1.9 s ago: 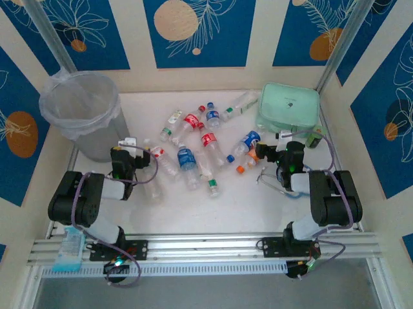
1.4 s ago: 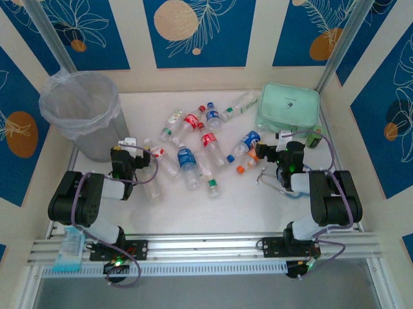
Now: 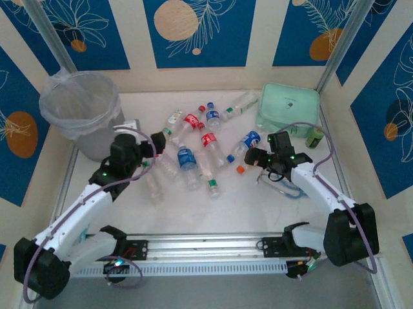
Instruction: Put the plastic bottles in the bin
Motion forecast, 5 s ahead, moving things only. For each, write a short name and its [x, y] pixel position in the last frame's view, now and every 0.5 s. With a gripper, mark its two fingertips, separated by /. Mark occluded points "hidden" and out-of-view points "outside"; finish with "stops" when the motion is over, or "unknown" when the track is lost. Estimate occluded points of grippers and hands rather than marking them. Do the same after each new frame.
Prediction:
orange-capped bottle: [252, 158] [252, 158] [254, 157] [234, 146] [221, 149] [219, 144] [172, 92] [131, 82] [115, 89] [115, 92] [97, 84]
robot's left gripper: [136, 137]/[159, 133] [167, 151]/[188, 149] [166, 148]/[187, 145] [193, 147]/[209, 145] [205, 146]/[218, 146] [212, 141]/[218, 140] [176, 87]/[183, 85] [115, 76]/[124, 73] [103, 85]/[111, 82] [107, 88]/[115, 86] [85, 68]/[93, 66]
robot's right gripper: [251, 158]/[272, 164] [243, 162]/[258, 169] [247, 163]/[254, 166] [230, 158]/[236, 157] [216, 164]/[221, 162] [213, 163]/[222, 157] [221, 144]/[240, 142] [228, 117]/[246, 131] [228, 105]/[248, 120] [258, 130]/[279, 143] [262, 137]/[283, 150]

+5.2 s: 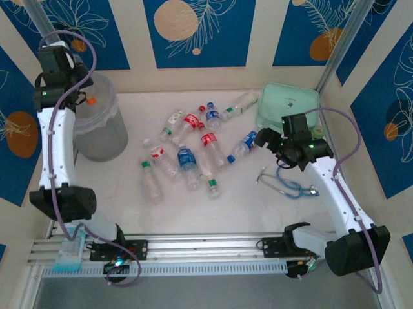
orange-capped bottle: [84, 79] [99, 111] [112, 125] [108, 131] [108, 134] [108, 136] hidden hidden hidden hidden hidden
blue-capped bottle with blue label: [247, 144] [247, 144] [247, 144] [247, 144] [247, 144] [247, 144] [246, 143] [248, 142] [251, 137] [232, 130] [199, 130]
grey bin with plastic liner: [85, 115] [90, 119] [100, 125] stops
robot's left gripper: [72, 74]/[80, 71] [95, 106]/[101, 104] [113, 117]/[120, 116] [103, 132]/[117, 131] [97, 131]/[119, 129] [82, 119]/[106, 115] [99, 113]/[118, 109] [99, 110]/[118, 107] [99, 110]/[119, 106] [134, 111]/[151, 110] [167, 115]/[181, 111]
robot's right gripper: [261, 140]/[282, 152] [260, 143]/[281, 155] [259, 143]/[280, 154] [259, 143]/[280, 154] [258, 142]/[278, 153] [244, 150]/[257, 158] [235, 145]/[249, 156] [234, 147]/[247, 157] [254, 142]/[263, 150] [235, 141]/[241, 143] [211, 150]/[215, 147]

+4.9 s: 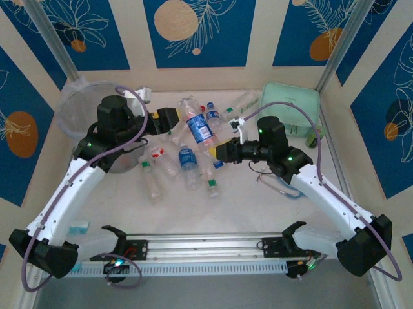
blue-capped bottle with blue label: [200, 130] [196, 131] [191, 133] [189, 134] [179, 123] [111, 88] [94, 97] [105, 115] [114, 125] [116, 126] [117, 127]
robot's left gripper: [165, 116]/[179, 113] [172, 117]/[185, 113] [173, 115]/[183, 112] [172, 115]/[181, 112] [164, 105]/[173, 103] [86, 63]/[101, 60] [63, 68]/[79, 66] [93, 102]/[105, 101] [103, 110]/[114, 108] [94, 104]/[118, 100] [107, 111]/[129, 107]
robot's right gripper: [212, 149]/[216, 147] [208, 151]/[212, 148] [202, 154]/[206, 150] [201, 155]/[205, 151] [207, 155]/[219, 146] [229, 148]/[243, 147] [232, 148]/[246, 149] [245, 148]/[263, 150] [251, 149]/[272, 155] [249, 146]/[268, 152] [241, 139]/[260, 149]

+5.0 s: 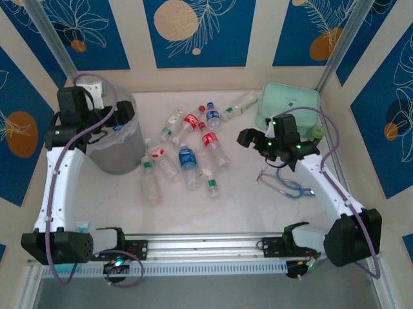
red-labelled cola bottle: [214, 145] [214, 145] [214, 145] [219, 144] [215, 146] [210, 149] [206, 150] [198, 144] [167, 102] [147, 103] [129, 115]
robot's left gripper: [107, 111]/[130, 107] [119, 135]/[141, 133] [149, 146]/[170, 146] [158, 143]/[179, 142] [178, 133]/[195, 130] [190, 130]/[201, 126] [195, 128]/[200, 126] [192, 130]/[198, 128] [154, 74]/[161, 72] [79, 66]/[87, 63] [65, 81]/[74, 76]
robot's right gripper: [241, 140]/[259, 149] [221, 150]/[238, 149] [218, 158]/[233, 155] [225, 158]/[235, 156] [225, 165]/[234, 162] [218, 167]/[226, 163] [215, 171]/[222, 167] [213, 168]/[230, 160] [231, 160]/[250, 162] [232, 158]/[249, 162] [233, 157]/[250, 161]

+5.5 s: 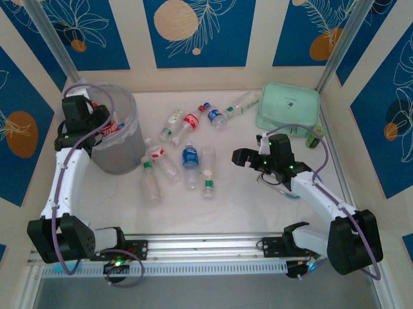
red-labelled cola bottle: [111, 128] [111, 133] [112, 138] [112, 140] hidden hidden hidden hidden hidden hidden [112, 140]
clear bottle with green band: [240, 106] [240, 106] [240, 106] [240, 106] [240, 106] [240, 106] [240, 106] [242, 103] [241, 96] [227, 116] [213, 136]
robot's left gripper: [95, 114]/[102, 111] [105, 126]/[112, 123] [95, 119]/[118, 111] [95, 120]/[118, 113] [117, 117]/[141, 115] [127, 117]/[149, 117] [127, 118]/[149, 118] [127, 119]/[149, 119] [123, 117]/[146, 117] [133, 113]/[157, 115] [174, 119]/[194, 121]
robot's right gripper: [234, 156]/[252, 160] [235, 153]/[252, 157] [235, 149]/[253, 155] [244, 135]/[263, 146] [237, 112]/[251, 124] [227, 111]/[239, 122] [225, 110]/[235, 120] [229, 112]/[234, 117] [233, 107]/[240, 111] [229, 137]/[235, 135] [214, 161]/[219, 157]

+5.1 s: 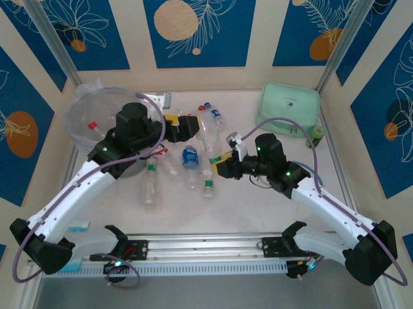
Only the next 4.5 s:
clear bottle with green band: [210, 140] [210, 143] [206, 143] [154, 101] [129, 110] [116, 121] [118, 129] stops
robot's left gripper: [179, 118]/[199, 119] [194, 119]/[208, 120] [191, 118]/[202, 119] [127, 76]/[143, 76] [84, 75]/[101, 72] [106, 112]/[120, 109] [109, 125]/[121, 120] [107, 126]/[119, 121] [102, 117]/[126, 110] [110, 116]/[134, 113]
robot's right gripper: [214, 164]/[218, 160] [212, 168]/[216, 163] [207, 172]/[217, 160] [220, 160]/[235, 151] [224, 160]/[241, 153] [227, 159]/[245, 153] [229, 159]/[246, 153] [229, 160]/[247, 156] [226, 159]/[244, 155] [223, 141]/[244, 136]

